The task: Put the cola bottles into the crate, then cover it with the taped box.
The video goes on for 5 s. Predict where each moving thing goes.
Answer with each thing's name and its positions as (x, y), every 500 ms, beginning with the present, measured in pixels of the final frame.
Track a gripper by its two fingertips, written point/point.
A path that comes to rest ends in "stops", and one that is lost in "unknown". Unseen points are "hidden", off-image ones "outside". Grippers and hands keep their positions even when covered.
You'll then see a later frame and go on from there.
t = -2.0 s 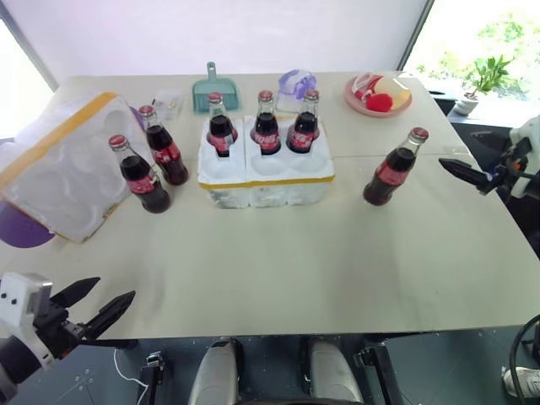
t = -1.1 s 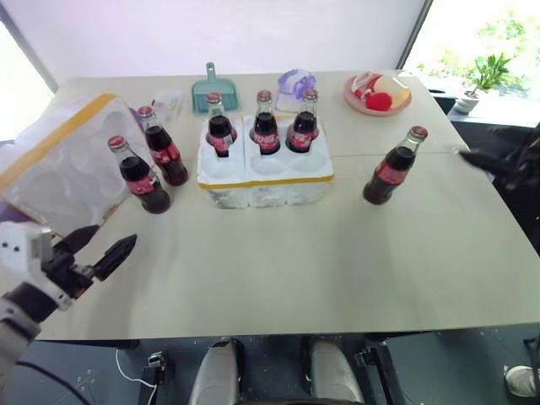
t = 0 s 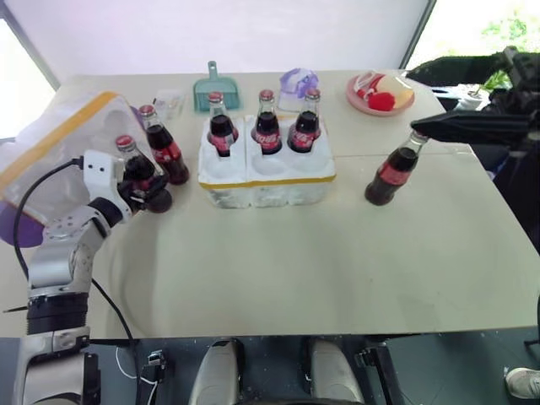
glass cola bottle: (144, 175) (145, 165) (244, 108) (270, 128) (273, 141) (276, 152) (276, 152) (276, 152) (277, 152) (279, 151) (274, 151)
glass cola bottle: (164, 148) (170, 143) (170, 143) (170, 142) (170, 142) (172, 141) (171, 141) (169, 141) (165, 129) (164, 77) (219, 115)
glass cola bottle: (395, 169) (402, 169) (402, 169) (402, 169) (402, 169) (402, 169) (402, 169) (402, 169) (403, 169) (406, 170) (402, 169)
white foam box with yellow tape: (67, 164) (74, 159) (74, 158) (74, 156) (74, 156) (77, 155) (76, 156) (75, 156) (75, 155) (78, 153) (73, 156)
left gripper: (142, 170)/(169, 175) (159, 162)/(183, 178) (249, 106)/(274, 122) (249, 124)/(274, 139) (193, 137)/(225, 151) (139, 150)/(176, 159) (150, 147)/(182, 155) (161, 143)/(187, 151) (166, 131)/(190, 139) (174, 84)/(200, 97) (222, 118)/(245, 136)
right gripper: (405, 75)/(409, 125) (406, 81)/(408, 128) (402, 86)/(397, 130) (396, 96)/(387, 137) (388, 101)/(379, 143) (379, 106)/(370, 148) (378, 106)/(369, 147) (377, 105)/(368, 146) (376, 111)/(366, 151) (378, 116)/(369, 155) (383, 115)/(370, 154)

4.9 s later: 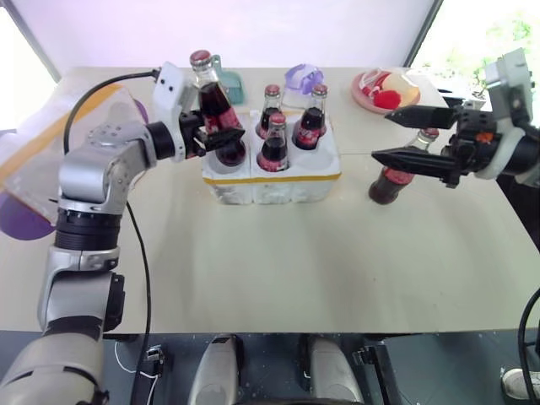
glass cola bottle: (219, 111) (219, 127) (227, 154) (227, 154) (227, 153) (227, 153) (226, 153) (218, 153) (220, 153) (222, 153) (217, 154)
glass cola bottle: (402, 169) (402, 169) (402, 169) (402, 169) (402, 169) (402, 169) (401, 160) (394, 115) (340, 118) (317, 144) (309, 151)
left gripper: (222, 114)/(246, 132) (222, 135)/(244, 151) (223, 144)/(251, 159) (231, 151)/(254, 176) (240, 158)/(258, 193) (248, 157)/(265, 197) (250, 156)/(268, 194) (247, 154)/(265, 192) (241, 156)/(261, 192) (236, 154)/(256, 190) (116, 149)/(143, 187)
right gripper: (384, 116)/(371, 154) (381, 114)/(366, 151) (375, 121)/(362, 159) (396, 144)/(375, 171) (418, 167)/(389, 183) (421, 171)/(389, 179) (412, 157)/(382, 163) (395, 113)/(369, 122) (341, 116)/(316, 130) (322, 135)/(296, 157) (373, 86)/(361, 124)

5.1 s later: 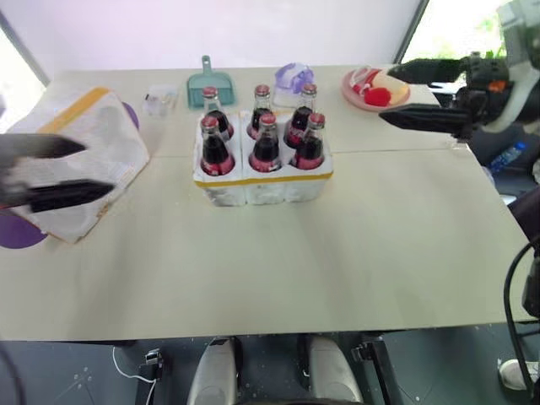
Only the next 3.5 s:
white foam box with yellow tape: (64, 162) (67, 159) (67, 159) (65, 151) (51, 108) (156, 8) (255, 78) (264, 110)
left gripper: (87, 148)/(116, 186) outside (0, 213)/(13, 236) (27, 205)/(47, 222) (13, 165)/(30, 184) (114, 25)/(122, 42) (198, 80)/(202, 97) (214, 103)/(219, 118)
right gripper: (386, 73)/(378, 115) (357, 78)/(354, 120) (364, 64)/(363, 111) (371, 66)/(366, 114) (383, 82)/(375, 125) (391, 98)/(378, 136) (402, 119)/(386, 152) (403, 116)/(385, 148)

